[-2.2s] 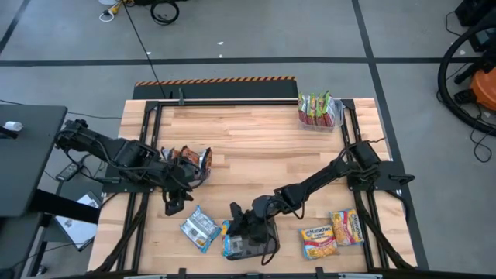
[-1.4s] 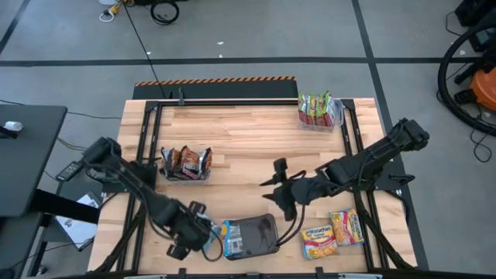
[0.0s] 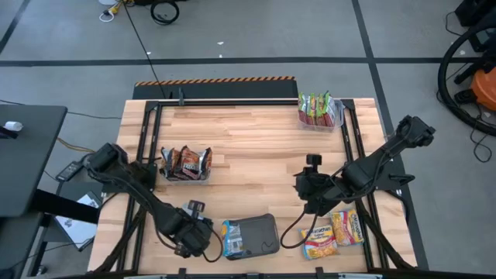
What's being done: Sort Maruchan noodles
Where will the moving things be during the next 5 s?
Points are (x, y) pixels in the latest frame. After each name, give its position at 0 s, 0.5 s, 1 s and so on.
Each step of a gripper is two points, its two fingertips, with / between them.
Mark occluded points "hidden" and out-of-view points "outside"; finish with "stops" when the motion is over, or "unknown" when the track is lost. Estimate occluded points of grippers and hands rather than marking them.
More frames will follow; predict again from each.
blue and white noodle packet: (197, 221) (201, 218) (234, 222) (263, 233) (269, 233) stops
yellow Maruchan noodle packet: (319, 242) (319, 242) (319, 242) (319, 242) (319, 242) (319, 242) hidden hidden (316, 238) (317, 239) (303, 237)
robot's left gripper: (199, 230)/(199, 230) (203, 217)/(202, 217) (253, 213)/(253, 213) (268, 236)/(268, 236) (272, 238)/(272, 238) (277, 232)/(277, 234) (274, 226)/(274, 235) (248, 210)/(248, 219) (239, 209)/(239, 218) stops
robot's right gripper: (294, 187)/(294, 177) (289, 185)/(290, 175) (273, 209)/(273, 198) (296, 232)/(294, 221) (305, 239)/(304, 230) (302, 236)/(300, 226) (300, 238)/(298, 229) (308, 253)/(306, 244) (311, 248)/(309, 242) (312, 243)/(312, 243) (306, 239)/(306, 239)

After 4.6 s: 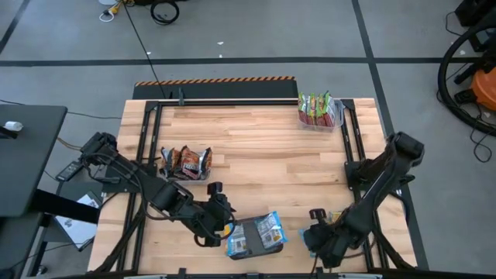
yellow Maruchan noodle packet: (318, 239) (300, 236) (281, 236) (262, 236) (247, 236) stops
yellow Maruchan noodle packet: (346, 227) (346, 227) (346, 227) (346, 227) (346, 227) (346, 228) (346, 228) (330, 228) (303, 227) (276, 226) (260, 230)
robot's left gripper: (236, 211)/(236, 220) (237, 211)/(237, 220) (216, 206)/(216, 215) (209, 193)/(208, 202) (208, 192)/(207, 202) (207, 191)/(208, 200) (208, 189)/(208, 198) (206, 193)/(206, 203) (206, 192)/(206, 202) (205, 193)/(206, 203) (209, 195)/(209, 205)
robot's right gripper: (312, 243)/(312, 243) (296, 234)/(296, 234) (248, 226)/(248, 226) (237, 229)/(237, 229) (244, 233)/(244, 228) (322, 211)/(327, 208) (344, 223)/(350, 221) (339, 218)/(346, 217) (333, 210)/(334, 210) (284, 207)/(284, 207) (255, 232)/(255, 232)

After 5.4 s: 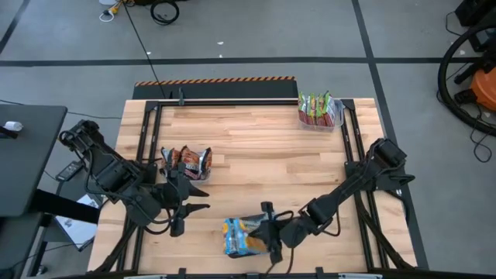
robot's left gripper: (209, 195)/(209, 205) (206, 200)/(206, 210) (206, 199)/(206, 209) (206, 200)/(205, 210) (202, 207)/(201, 217) (209, 205)/(209, 215) (221, 183)/(221, 184) (183, 130)/(183, 131) (185, 148)/(185, 149) (185, 170)/(185, 171) (192, 174)/(192, 175)
robot's right gripper: (249, 236)/(249, 235) (263, 238)/(262, 235) (279, 221)/(285, 215) (277, 227)/(283, 223) (275, 231)/(275, 230) (271, 232)/(275, 229) (258, 186)/(258, 185) (276, 154)/(276, 152) (301, 154)/(301, 152) (312, 149)/(312, 147) (307, 154)/(307, 152)

